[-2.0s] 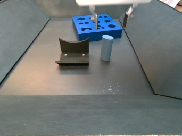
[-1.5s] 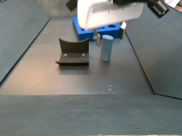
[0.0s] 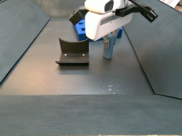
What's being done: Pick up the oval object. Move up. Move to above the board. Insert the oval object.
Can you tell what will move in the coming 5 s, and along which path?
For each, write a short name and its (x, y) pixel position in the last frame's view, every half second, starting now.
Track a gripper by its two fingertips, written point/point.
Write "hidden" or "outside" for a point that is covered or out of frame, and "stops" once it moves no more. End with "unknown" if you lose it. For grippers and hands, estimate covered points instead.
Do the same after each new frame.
light blue oval peg: (109, 46) (109, 42) (110, 33) (112, 21) (114, 8) (115, 0) hidden hidden hidden hidden hidden
gripper: (107, 48)/(112, 44) (106, 47)/(112, 43) (108, 35)/(114, 32) (109, 20)/(116, 17) (111, 1)/outside outside outside outside outside outside outside

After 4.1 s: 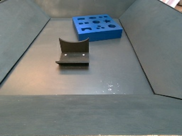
light blue oval peg: hidden hidden hidden (100, 0) (97, 1) (95, 2) (94, 5) (93, 8) (93, 9) (93, 10) (94, 11)
gripper: outside outside outside outside outside outside (93, 2)/(94, 5) (91, 6)/(92, 9) (92, 6)/(93, 9) (91, 6)/(92, 9) (92, 8)/(92, 11)

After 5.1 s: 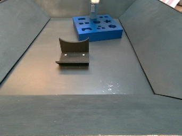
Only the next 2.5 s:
light blue oval peg: (94, 11) (98, 14) (98, 15) (97, 16) (98, 17) (98, 17)
blue board with shaped holes: (97, 28) (101, 27) stops
gripper: (92, 9)/(93, 12) (96, 12)/(97, 15) (96, 13)/(97, 16) (95, 14)/(97, 16) (96, 15)/(98, 17) (96, 15)/(97, 17)

